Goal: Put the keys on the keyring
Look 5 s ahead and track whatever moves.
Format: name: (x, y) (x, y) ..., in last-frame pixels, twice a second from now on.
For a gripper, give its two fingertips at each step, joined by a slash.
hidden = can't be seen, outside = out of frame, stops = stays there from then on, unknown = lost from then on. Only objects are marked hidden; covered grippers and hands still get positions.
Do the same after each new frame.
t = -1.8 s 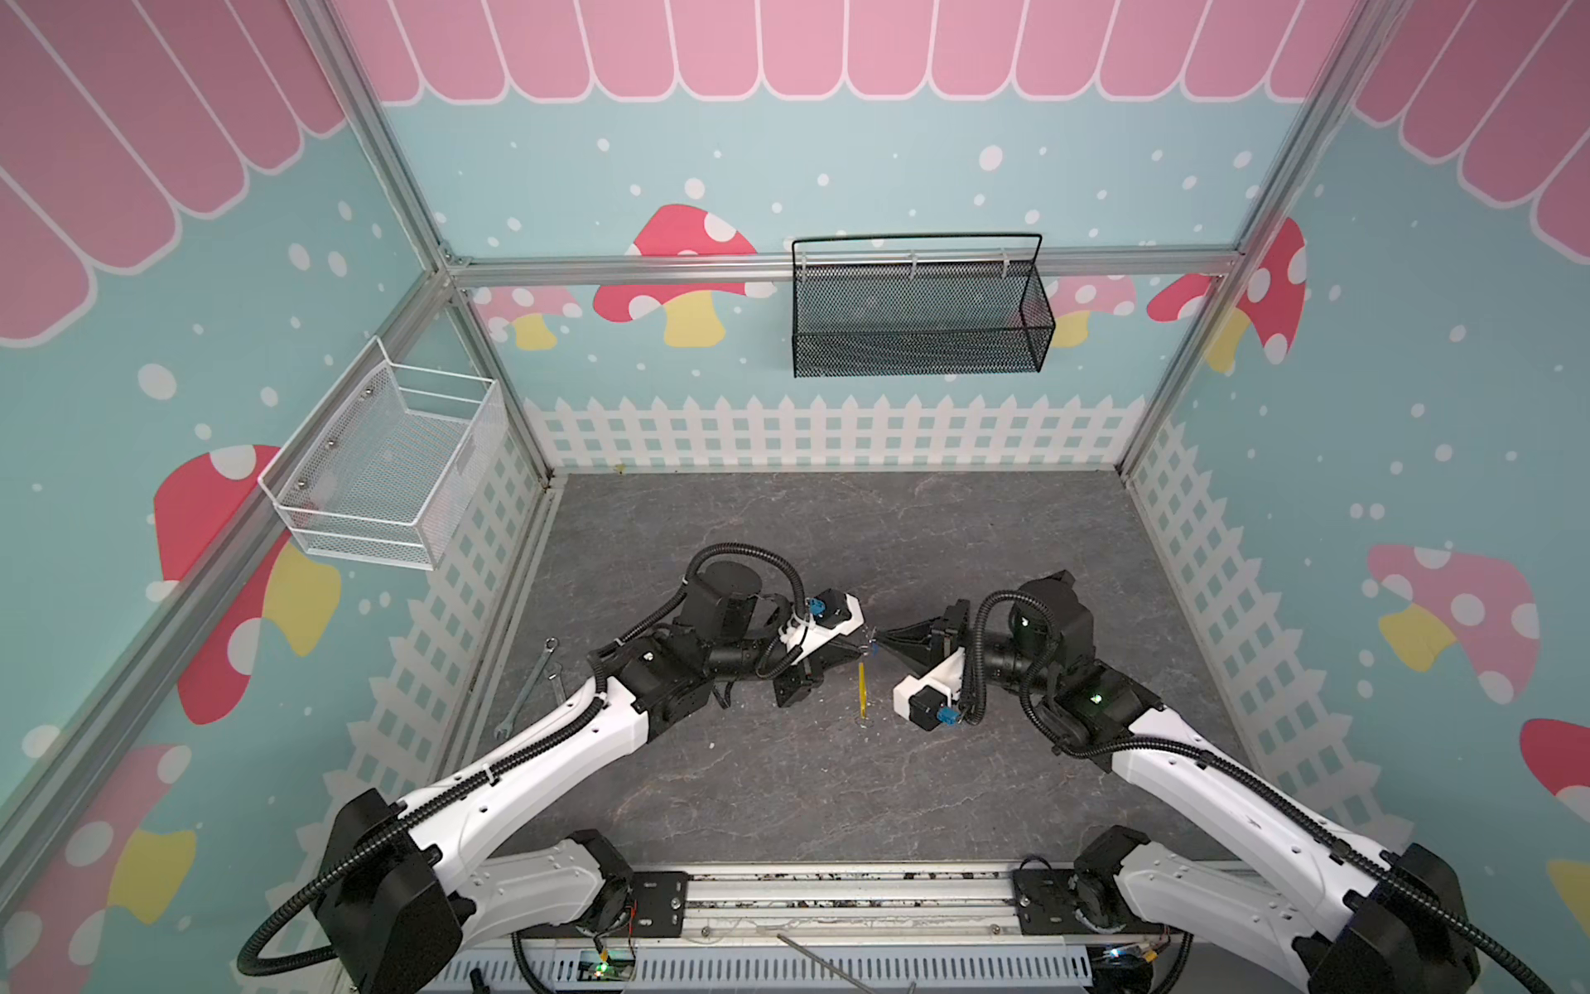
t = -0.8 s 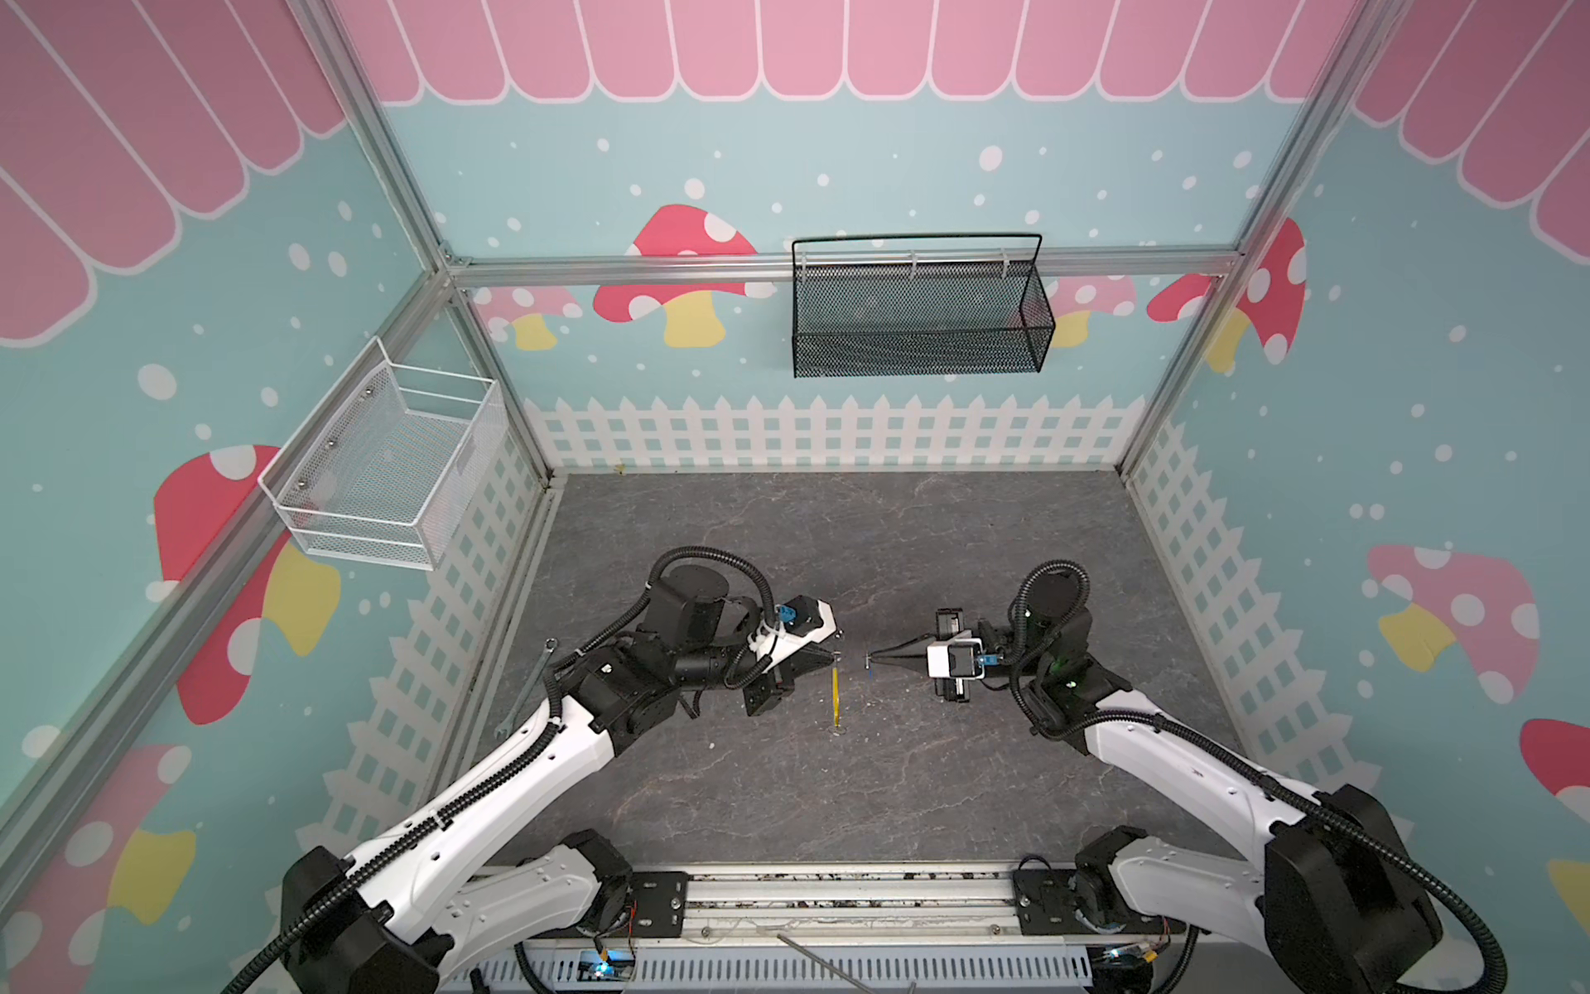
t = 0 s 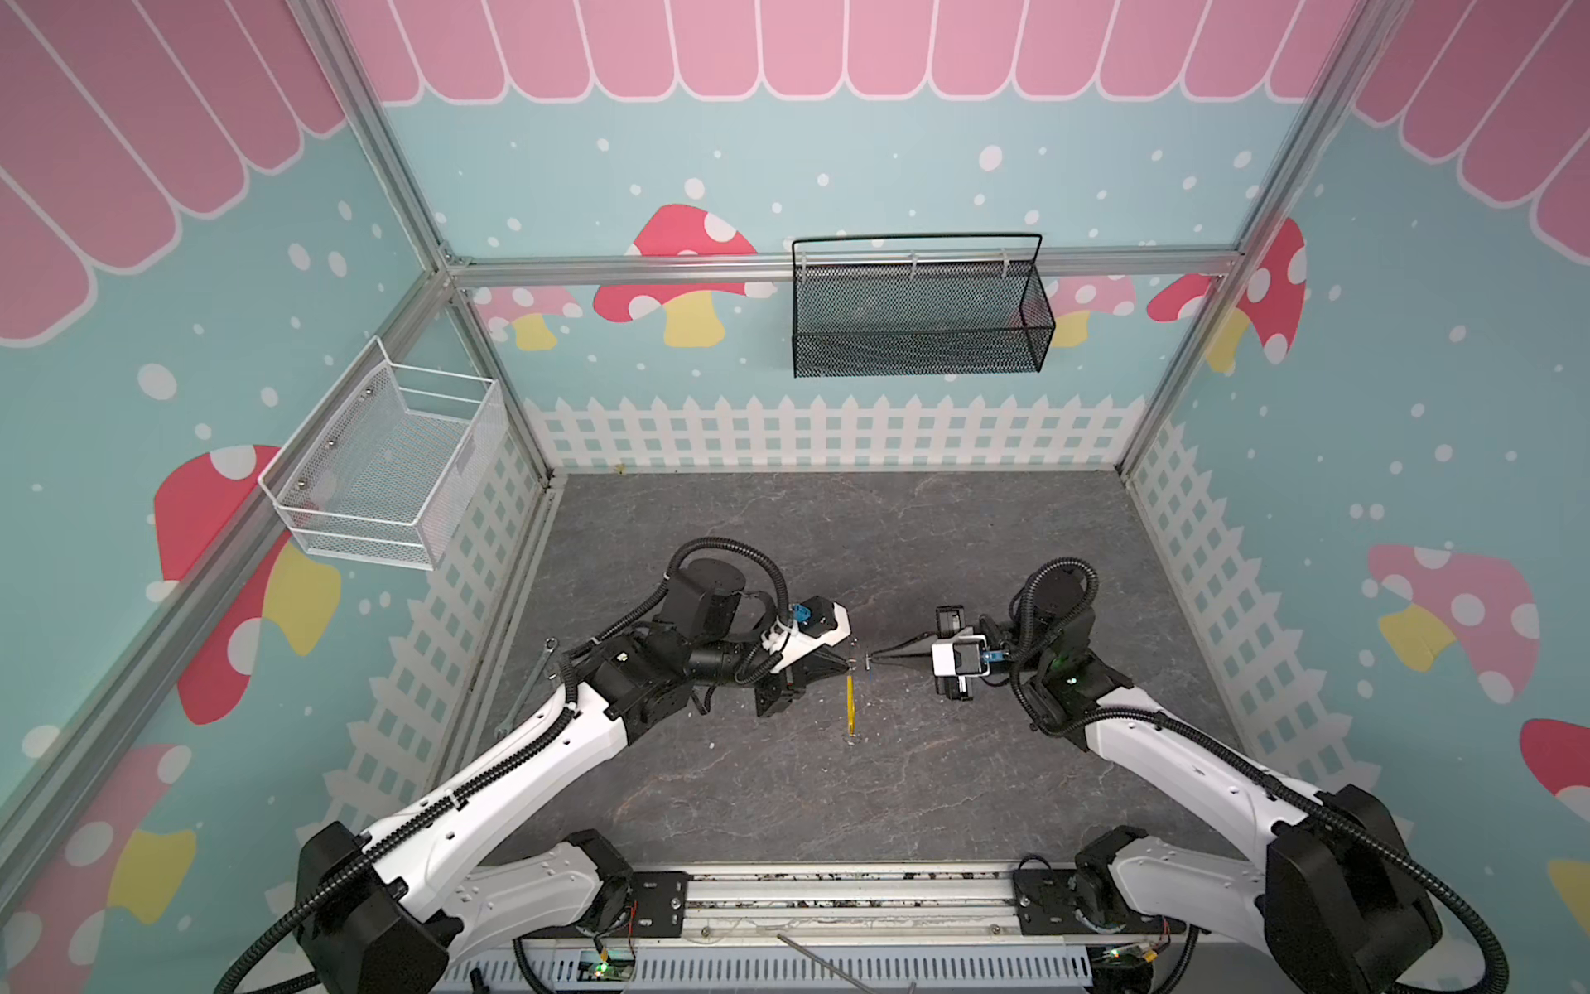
robot's left gripper: (845, 667)/(845, 668) (852, 669)/(853, 669) (853, 666)/(853, 667) (852, 659)/(852, 660) (855, 654)/(856, 654) (857, 646)/(857, 646) (862, 640)/(862, 640) (863, 637)/(863, 638) (862, 639)/(863, 640) (859, 641)/(862, 650) (845, 643)/(850, 658)

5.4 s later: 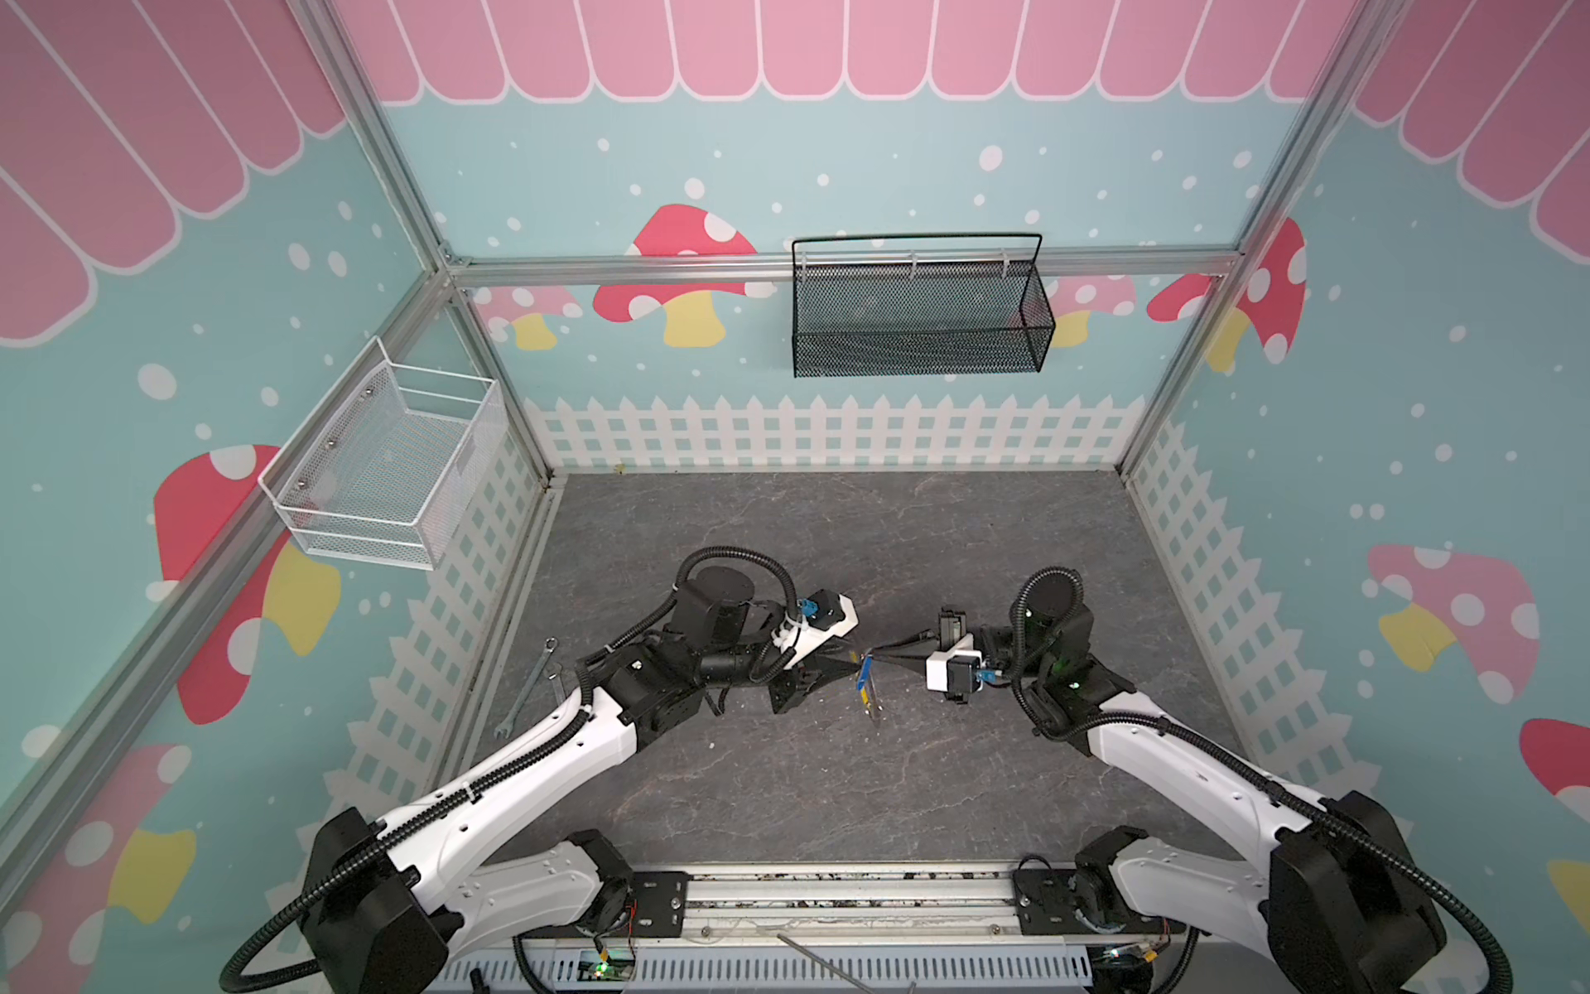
large keyring with yellow sleeve: (867, 686) (858, 688) (858, 690) (853, 683) (845, 671) (822, 661) (830, 652) stops
robot's left gripper: (851, 648)/(857, 667) (839, 637)/(849, 670) (839, 647)/(846, 679) (848, 661)/(850, 672) (848, 662)/(848, 663) (849, 641)/(849, 642) (851, 631)/(851, 632) (853, 616)/(853, 617) (853, 610)/(854, 610) (860, 618)/(861, 619) (863, 619)/(863, 620)
robot's right gripper: (874, 655)/(874, 655) (874, 660)/(874, 660) (873, 661)/(873, 660) (873, 662)/(873, 662) (875, 658)/(875, 658) (878, 656)/(878, 656) (881, 646)/(881, 646) (885, 650)/(888, 631) (902, 629)/(910, 606) (896, 620)/(900, 602) (893, 634)/(895, 615)

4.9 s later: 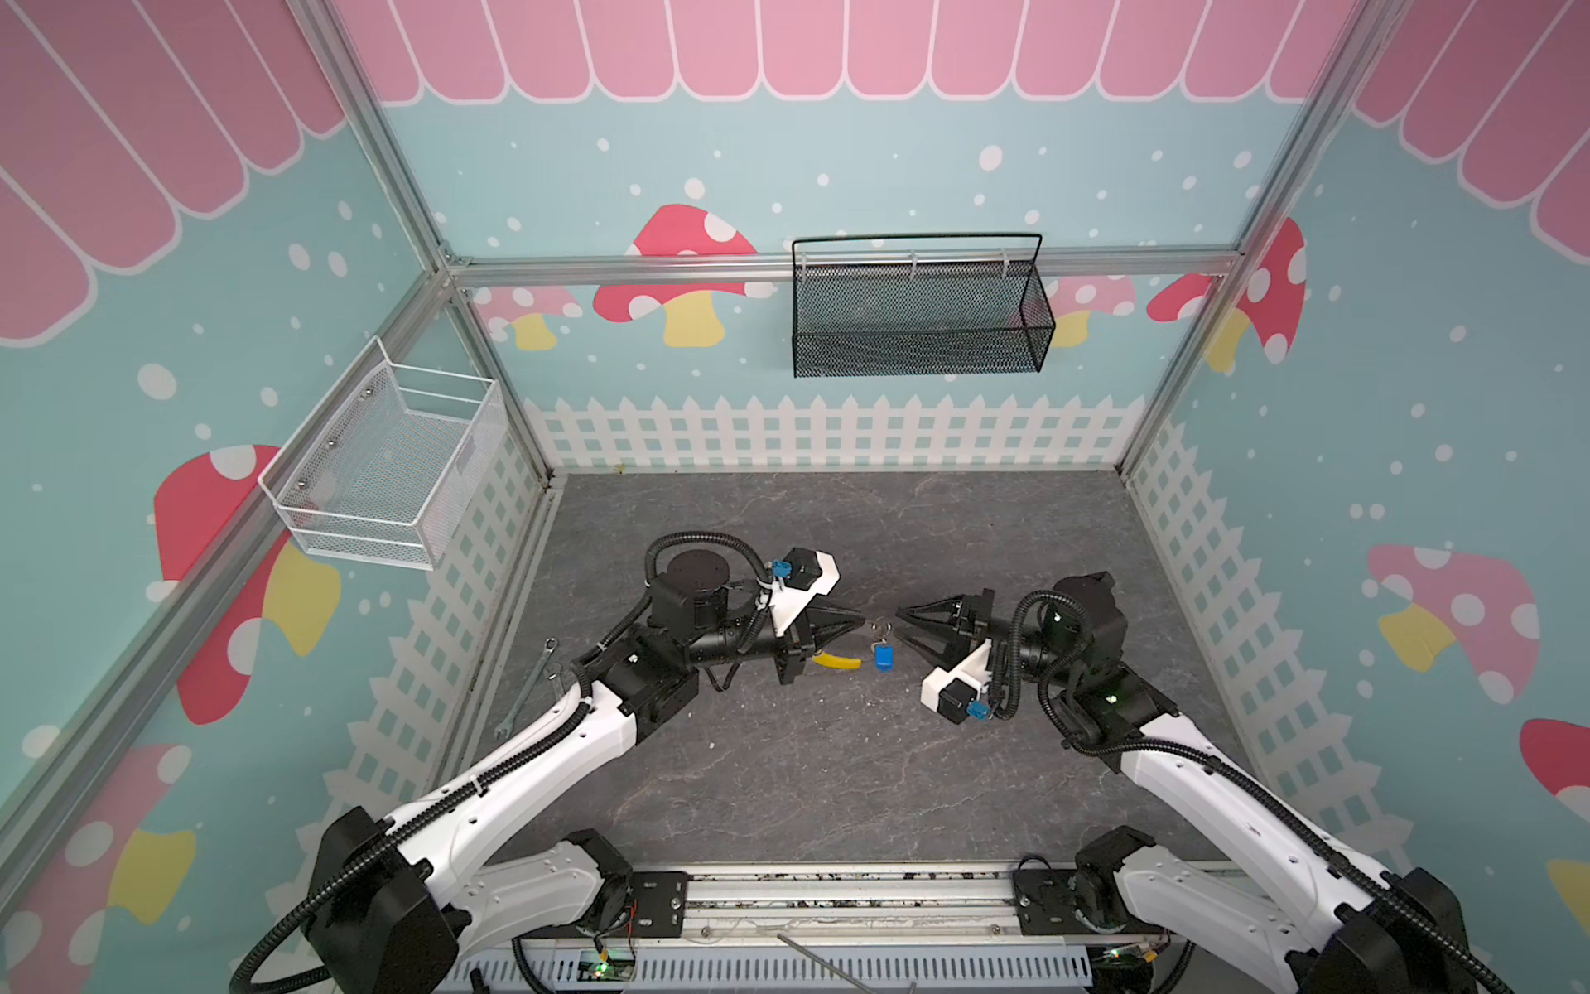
large keyring with yellow sleeve: (837, 644) (840, 644) (840, 646) (841, 649) (849, 650) (871, 650) stops

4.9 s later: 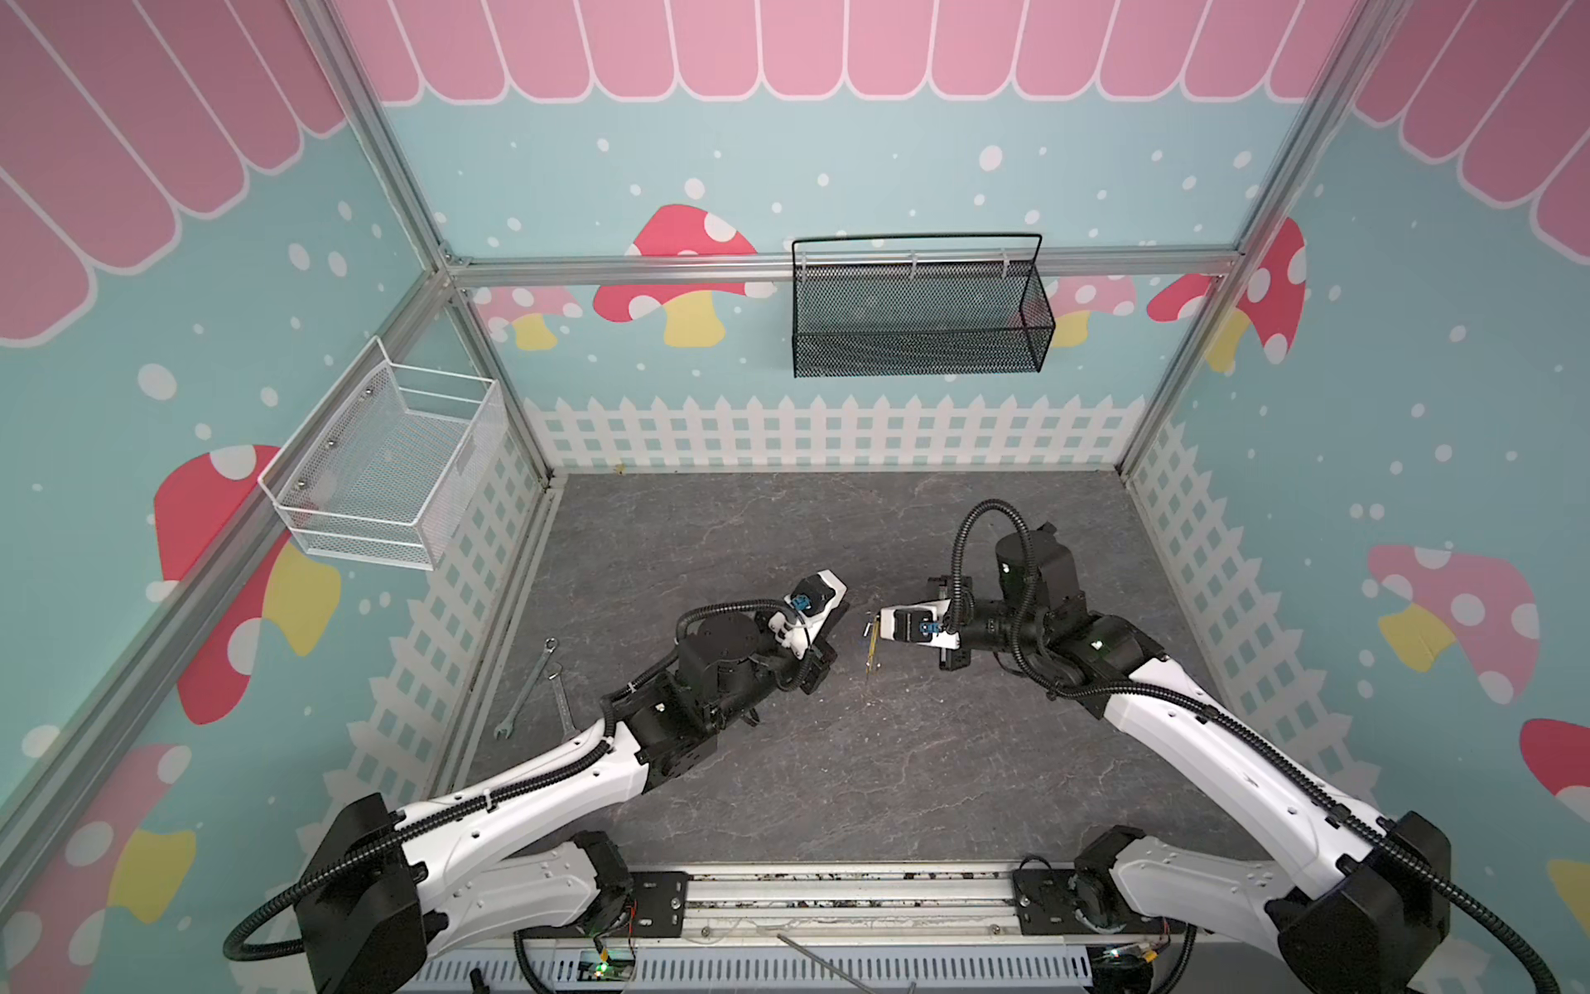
robot's left gripper: (847, 605)/(847, 606) (855, 620)/(866, 637) (869, 622)/(876, 635) (874, 631)/(874, 631) (873, 630)/(873, 631) (877, 626)/(878, 630) (838, 605)/(848, 625) (858, 613)/(866, 633) (870, 625)/(872, 631) stops

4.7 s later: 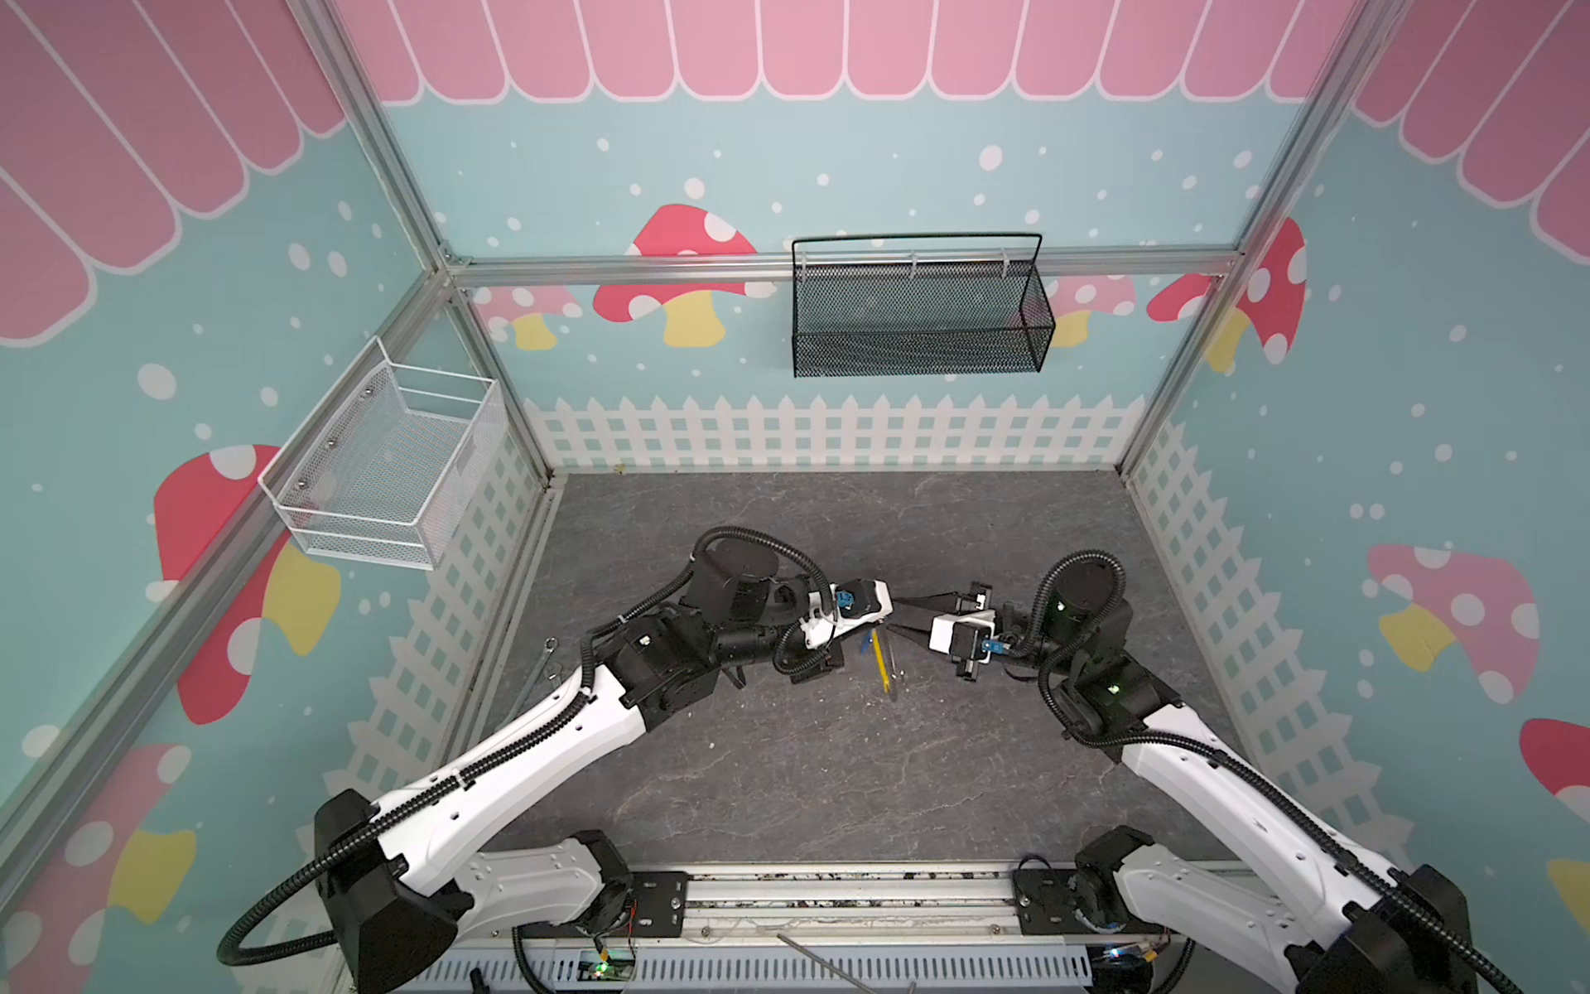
robot's right gripper: (889, 624)/(893, 602) (888, 634)/(890, 622) (889, 630)/(889, 630) stops

